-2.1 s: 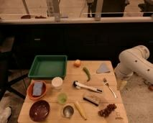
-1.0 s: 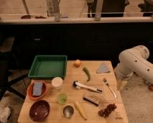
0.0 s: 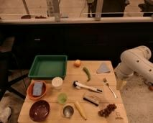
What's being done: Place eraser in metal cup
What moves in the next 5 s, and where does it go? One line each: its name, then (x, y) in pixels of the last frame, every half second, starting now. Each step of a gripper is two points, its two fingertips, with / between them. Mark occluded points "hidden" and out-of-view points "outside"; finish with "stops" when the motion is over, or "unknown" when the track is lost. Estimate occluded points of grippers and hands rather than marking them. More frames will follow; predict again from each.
robot's right gripper: (118, 90)/(114, 72) (107, 88)/(112, 73) (103, 88)/(109, 73) (103, 88)/(108, 74) (102, 96)/(104, 80) (102, 102)/(103, 86) (101, 107)/(104, 91) (98, 107)/(102, 92) (95, 108)/(99, 93) (95, 107)/(99, 95) (97, 102)/(98, 99)

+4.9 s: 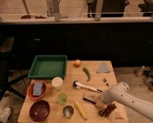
whiteboard eraser: (92, 98) (92, 97) (91, 95) (81, 99) (77, 102) (73, 106) (69, 108) (68, 110) (67, 112) stops
robot's right gripper: (97, 103)/(98, 99) (99, 100)/(99, 99) (97, 97)/(97, 96) (88, 99)/(88, 97) (81, 102)/(81, 101) (81, 102)/(81, 101) (77, 104)/(76, 102) (75, 105)/(75, 104) (74, 108)/(74, 106) stops

